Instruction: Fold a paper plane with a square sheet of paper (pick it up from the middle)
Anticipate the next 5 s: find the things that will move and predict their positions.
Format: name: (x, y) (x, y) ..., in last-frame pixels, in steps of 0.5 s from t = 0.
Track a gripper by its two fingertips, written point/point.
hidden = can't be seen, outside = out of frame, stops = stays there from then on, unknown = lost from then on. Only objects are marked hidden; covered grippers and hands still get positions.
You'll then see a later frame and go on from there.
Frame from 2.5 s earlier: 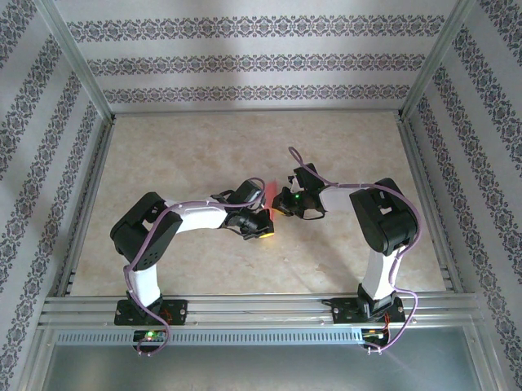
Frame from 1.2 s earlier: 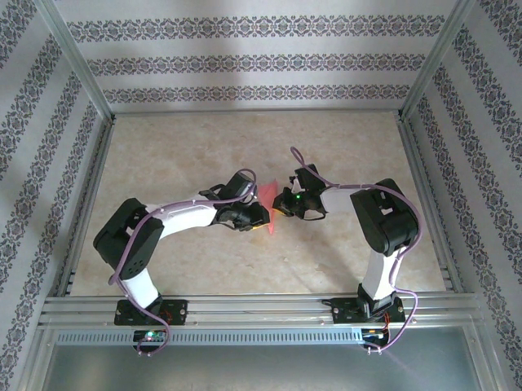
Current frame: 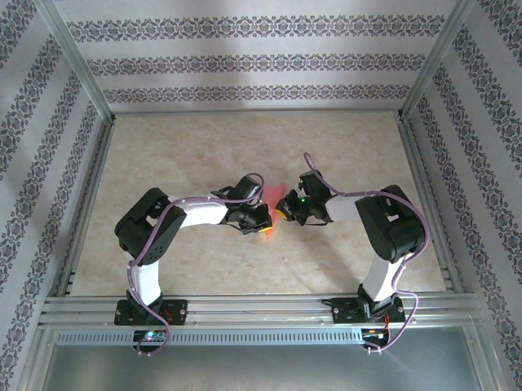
robot's left gripper: (270, 227)/(270, 227) (267, 228)/(268, 228) (263, 230)/(263, 230) (270, 221)/(271, 221) (267, 222)/(267, 222) (265, 224)/(265, 224) (266, 224)/(266, 224) (265, 224)/(265, 224) (262, 232)/(262, 232) (260, 240)/(260, 240) (260, 242)/(260, 242)
robot's right gripper: (276, 210)/(277, 212) (275, 199)/(277, 200) (276, 207)/(277, 207) (272, 208)/(273, 209) (272, 208)/(273, 209) (278, 203)/(279, 204) (296, 186)/(298, 187) (270, 209)/(271, 210) stops

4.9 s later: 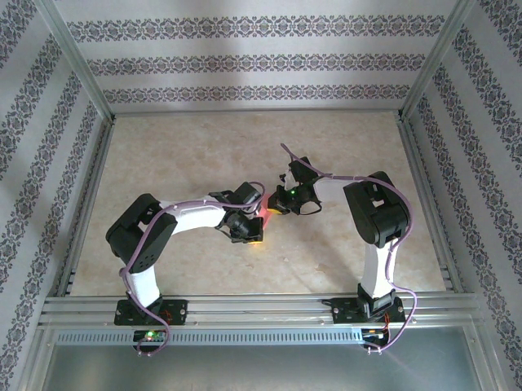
pink folded paper plane: (265, 212) (265, 212) (266, 212) (266, 212) (267, 212) (268, 213) (265, 208) (258, 209) (251, 210) stops
robot's left gripper: (259, 242)/(260, 242) (260, 242)/(260, 242) (244, 215)/(253, 213) (203, 217)/(225, 208) (199, 221)/(224, 211) (200, 223)/(225, 213) (201, 221)/(226, 211) (206, 209)/(228, 200) (221, 216)/(238, 207) (238, 217)/(248, 212) (239, 213)/(251, 207)
robot's right gripper: (269, 209)/(269, 209) (269, 209)/(269, 209) (270, 191)/(275, 194) (262, 203)/(276, 205) (268, 207)/(279, 210) (279, 213)/(281, 214) (269, 201)/(269, 201) (244, 195)/(244, 195) (255, 204)/(255, 204) (259, 208)/(260, 208) (259, 208)/(260, 208)

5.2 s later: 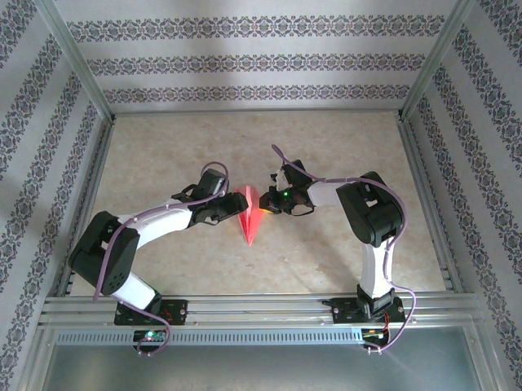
robot's left gripper: (234, 210)/(245, 206) (235, 212)/(240, 210) (234, 208)/(234, 208) (224, 217)/(224, 217) (225, 208)/(232, 204) (232, 221)/(242, 216) (233, 221)/(243, 217) (236, 219)/(247, 215) (243, 221)/(253, 217) (249, 221)/(260, 218) (248, 222)/(254, 221)

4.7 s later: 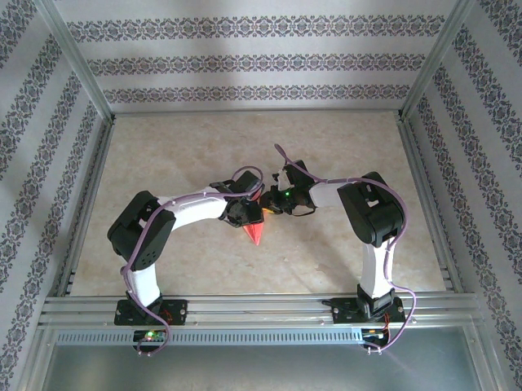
pink folded paper plane: (253, 212) (252, 212) (243, 212) (241, 212) (242, 212) (241, 212) (241, 207) (242, 178) (243, 162) stops
robot's left gripper: (249, 222)/(259, 220) (250, 221)/(252, 221) (240, 217)/(240, 217) (236, 219)/(240, 220) (234, 222)/(242, 222) (233, 221)/(242, 221) (237, 213)/(238, 213) (239, 183)/(239, 183) (240, 169)/(241, 169) (236, 169)/(244, 170) (235, 169)/(246, 169)
robot's right gripper: (259, 207)/(261, 208) (259, 206)/(262, 208) (280, 188)/(290, 194) (287, 191)/(298, 197) (287, 191)/(299, 197) (287, 191)/(299, 197) (287, 191)/(299, 197) (292, 185)/(305, 192) stops

